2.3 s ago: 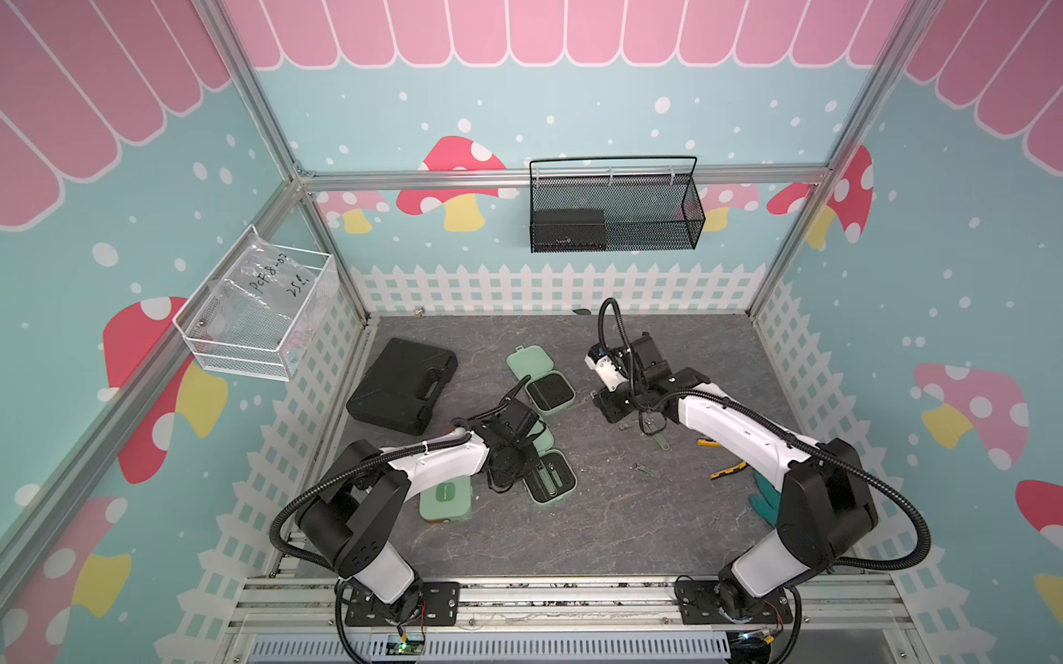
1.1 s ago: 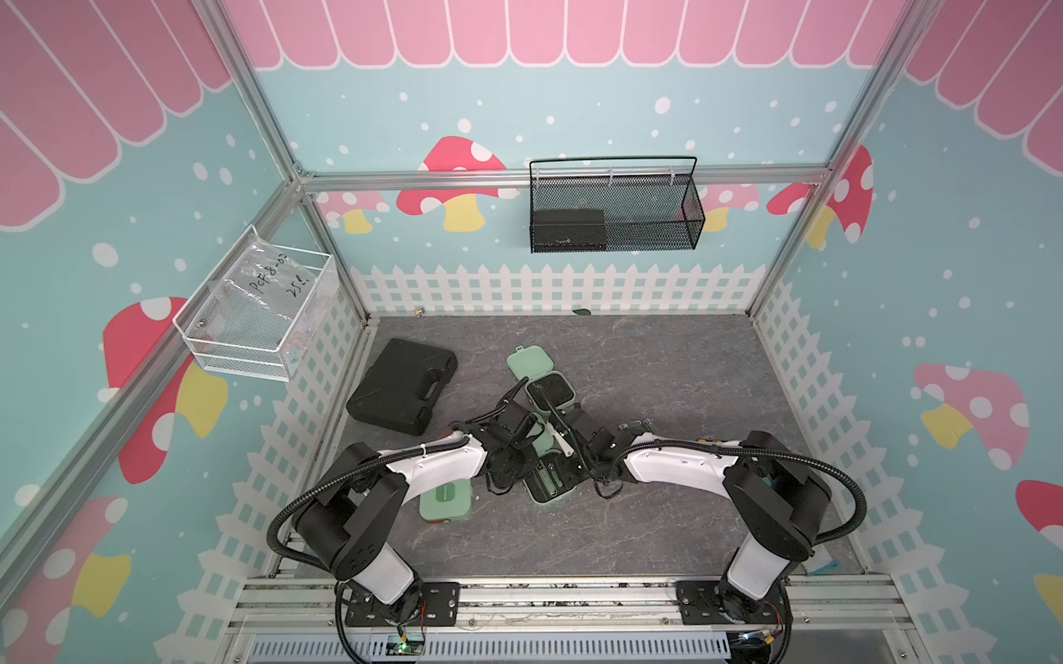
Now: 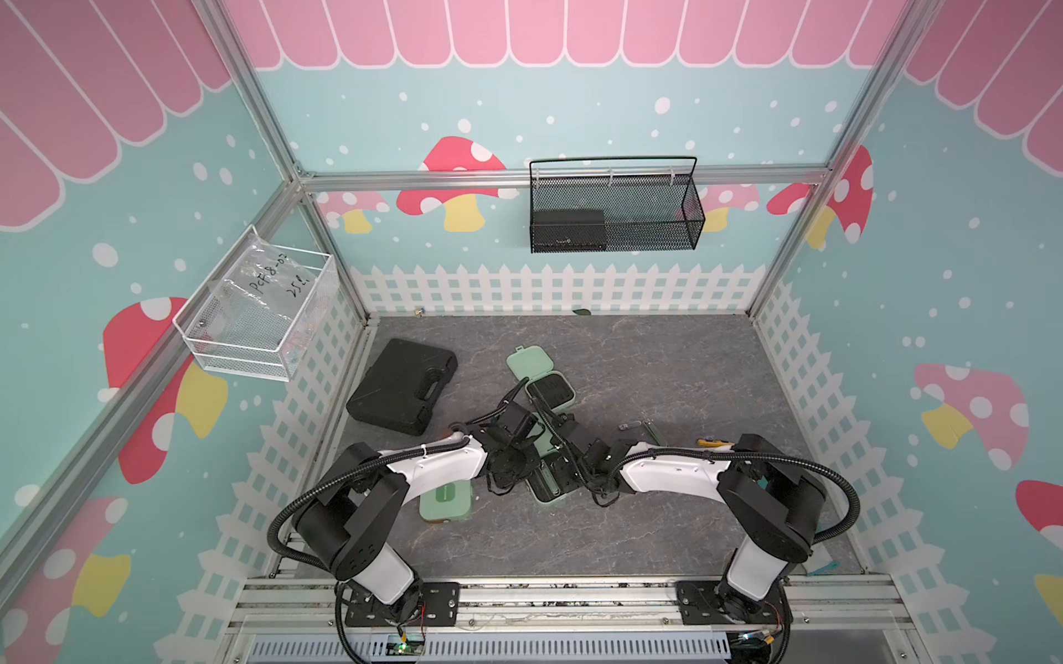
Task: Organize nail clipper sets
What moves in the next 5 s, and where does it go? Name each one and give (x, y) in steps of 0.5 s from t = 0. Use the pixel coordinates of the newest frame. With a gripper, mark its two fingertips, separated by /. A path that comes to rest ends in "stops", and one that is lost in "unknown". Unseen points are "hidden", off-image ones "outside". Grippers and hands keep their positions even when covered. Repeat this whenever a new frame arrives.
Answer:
robot's right gripper: (563, 468)/(567, 466) (563, 471)/(568, 469) (561, 471)/(568, 468) (560, 473)/(570, 468) (563, 475)/(572, 470) (558, 458)/(564, 455) (556, 458)/(558, 457) (556, 455)/(558, 454) (558, 457)/(560, 456) (552, 444)/(560, 440) (567, 465)/(580, 458)

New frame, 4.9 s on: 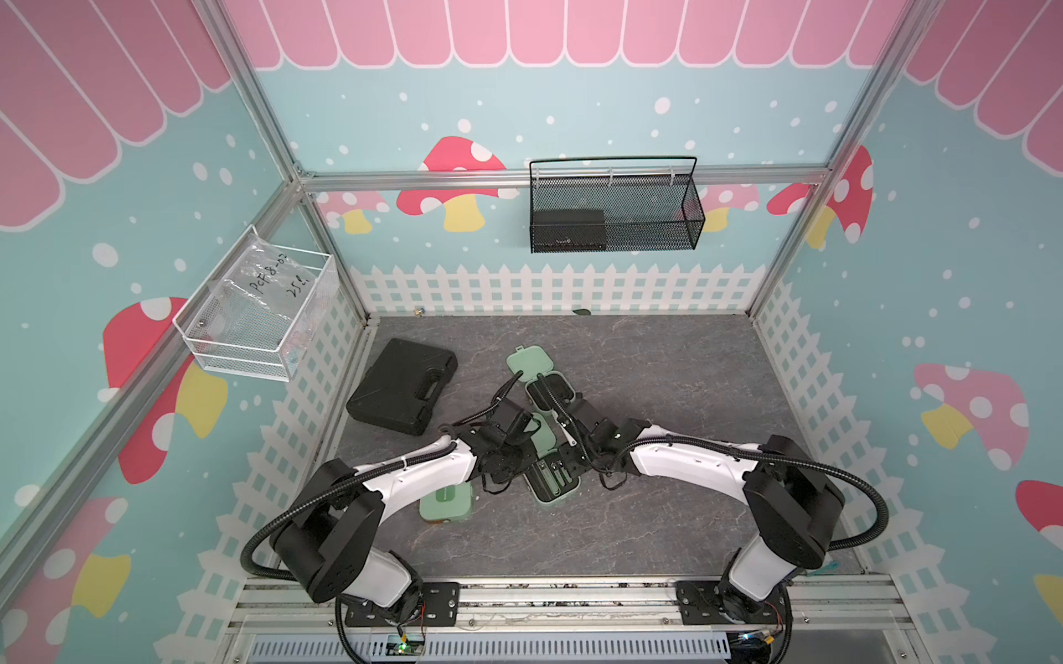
small metal nail clipper: (561, 476) (563, 475) (571, 471) (564, 468) (555, 472) (548, 467) (543, 463) hidden hidden hidden hidden
robot's left gripper: (530, 462)/(530, 462) (514, 452)/(527, 444) (483, 450)/(511, 434) (490, 454)/(515, 436) (502, 444)/(522, 427) (504, 447)/(523, 431) (517, 452)/(537, 437) (541, 468)/(563, 456) (529, 462)/(555, 450) (492, 474)/(525, 466) (506, 467)/(528, 461)
robot's right gripper: (562, 457)/(576, 450) (572, 467)/(577, 465) (584, 459)/(586, 458) (575, 456)/(577, 454) (562, 458)/(563, 456) (551, 452)/(553, 450) (563, 441)/(578, 428) (566, 457)/(583, 452) (556, 470)/(568, 469) (546, 456)/(552, 455) (547, 460)/(556, 458)

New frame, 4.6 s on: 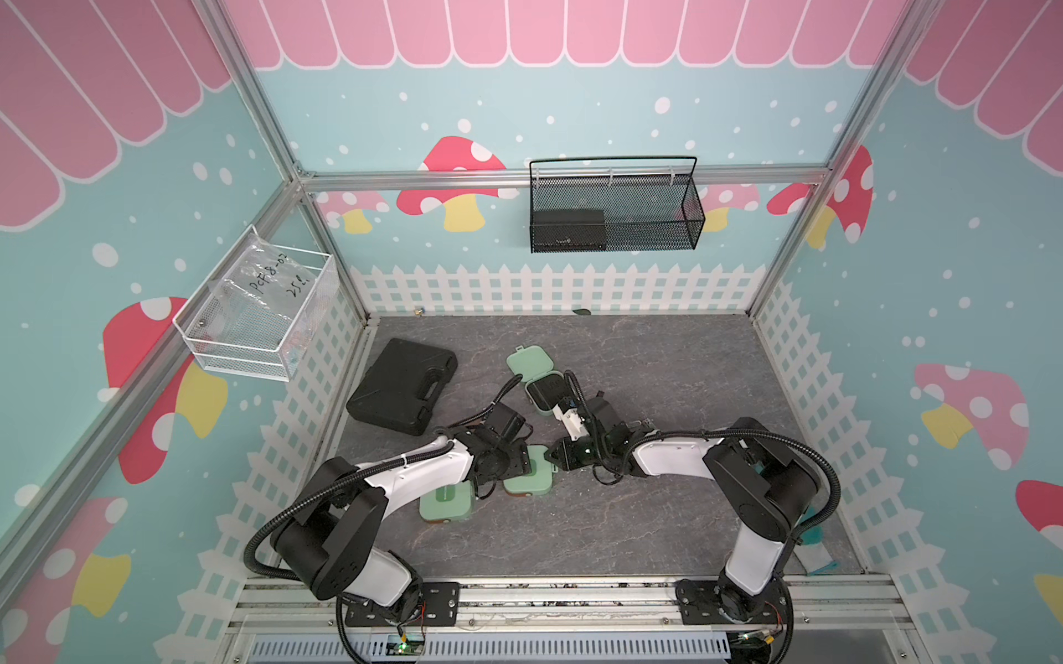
mint green manicure case with tools: (528, 470) (528, 470) (528, 470) (528, 470) (528, 468) (519, 445) (512, 427) stops
robot's left gripper: (495, 472)/(526, 464) (506, 467)/(528, 461) (506, 467)/(527, 462) (508, 466)/(526, 461) (508, 467)/(526, 461) (505, 433)/(522, 427) (490, 412)/(514, 404) (493, 393)/(524, 384) (489, 411)/(518, 401) (490, 421)/(518, 414) (493, 418)/(520, 411)
robot's right gripper: (546, 456)/(552, 454) (547, 463)/(556, 461) (547, 467)/(554, 465) (546, 470)/(553, 470) (545, 471)/(552, 471) (536, 447)/(543, 447) (521, 425)/(531, 424) (535, 395)/(550, 390) (564, 376)/(575, 372) (539, 422)/(552, 418) (531, 421)/(541, 419)

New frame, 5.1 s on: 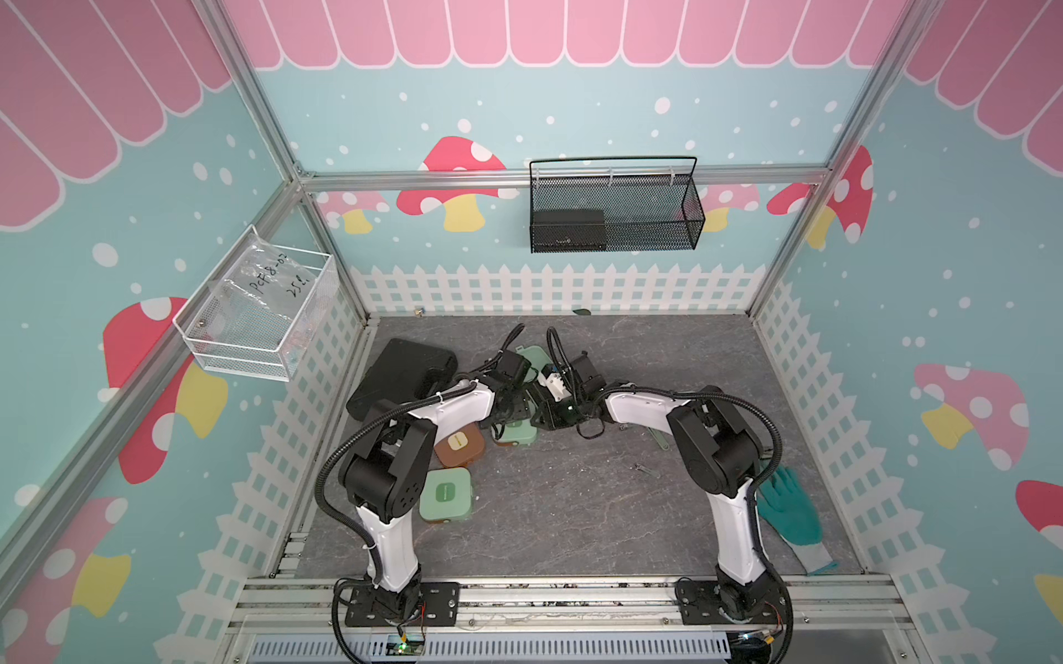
mint green case with black lining: (540, 378) (540, 378) (540, 378) (540, 378) (541, 378) (544, 376) (546, 374) (546, 371) (554, 378) (559, 404) (543, 432)
robot's left gripper: (493, 417)/(520, 411) (494, 417)/(519, 410) (495, 415)/(517, 408) (492, 408)/(514, 400) (493, 403)/(515, 396) (503, 405)/(526, 398) (495, 402)/(522, 394) (488, 398)/(517, 389) (487, 401)/(516, 392) (486, 408)/(514, 399) (483, 409)/(511, 400)
robot's right gripper: (531, 422)/(541, 420) (529, 423)/(537, 423) (530, 423)/(536, 424) (526, 419)/(531, 420) (526, 419)/(535, 418) (544, 412)/(559, 409) (570, 355)/(582, 350) (578, 377)/(583, 375) (582, 380)/(583, 379) (600, 399)/(602, 398) (575, 446)/(577, 444)

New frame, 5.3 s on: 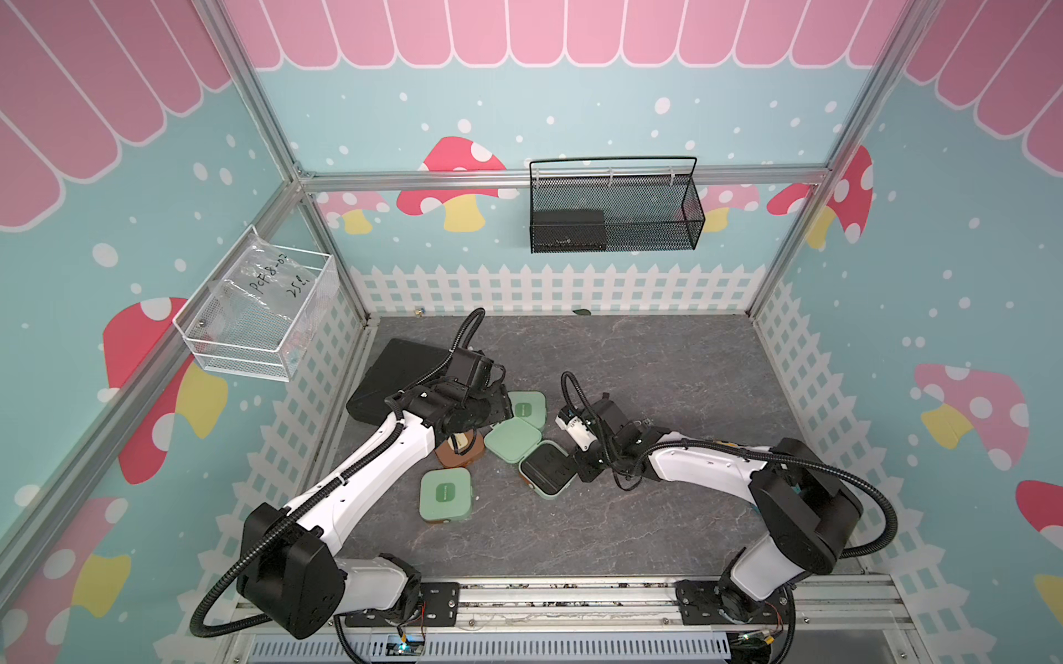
slim green nail file: hidden (653, 433) (653, 433) (653, 433) (653, 433) (653, 433) (653, 433) (646, 425) (569, 459) (539, 476) (540, 480)
robot's left gripper: (481, 412)/(509, 403) (481, 417)/(509, 408) (483, 427)/(513, 418) (483, 442)/(512, 434) (485, 442)/(514, 434) (489, 445)/(519, 437) (492, 443)/(521, 435) (482, 441)/(510, 431) (462, 445)/(490, 432) stops
robot's right gripper: (569, 458)/(571, 457) (563, 466)/(566, 464) (563, 461)/(579, 449) (633, 418)/(657, 413) (643, 434)/(661, 430) (646, 435)/(660, 432) (653, 434)/(660, 432) (637, 412)/(644, 409) (552, 447)/(557, 441) (536, 474)/(541, 468) (536, 482)/(542, 476)

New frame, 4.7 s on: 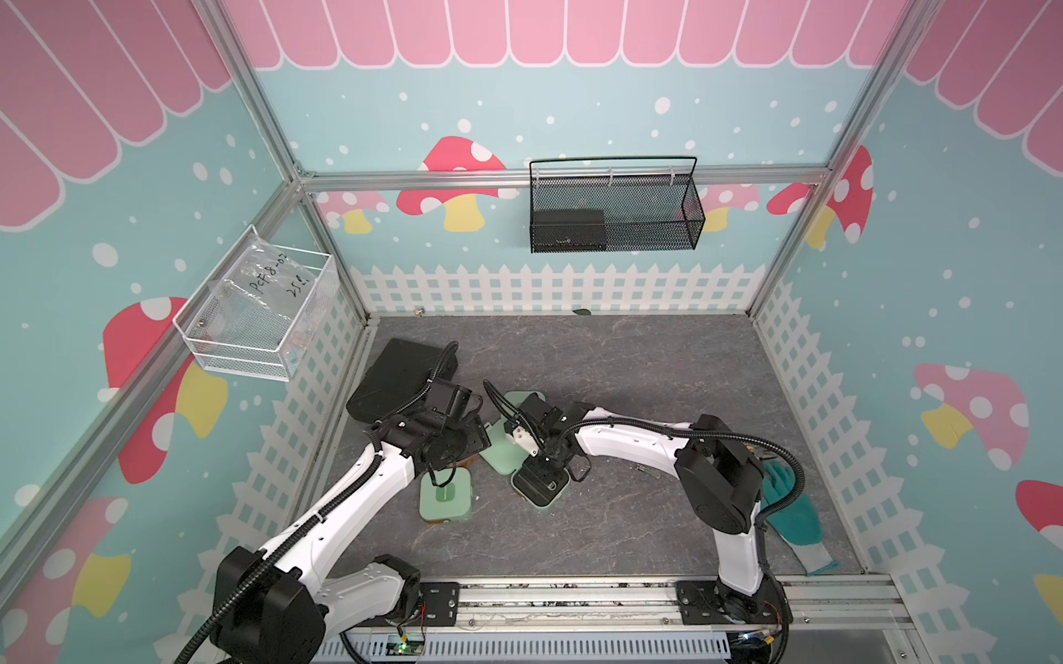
robot's left gripper: (457, 450)/(485, 436) (457, 451)/(485, 437) (459, 453)/(486, 439) (461, 458)/(488, 445) (461, 460)/(488, 446) (464, 461)/(491, 447) (475, 464)/(502, 452) (494, 457)/(494, 457) (525, 476)/(525, 476) (524, 483)/(524, 483) (515, 482)/(515, 482)
robot's right gripper: (535, 476)/(540, 471) (537, 484)/(542, 478) (535, 482)/(540, 477) (537, 484)/(543, 479) (537, 484)/(543, 478) (534, 482)/(546, 470) (541, 481)/(543, 479) (536, 483)/(537, 482) (564, 418)/(568, 415) (608, 429)/(615, 426) (626, 460)/(644, 453)

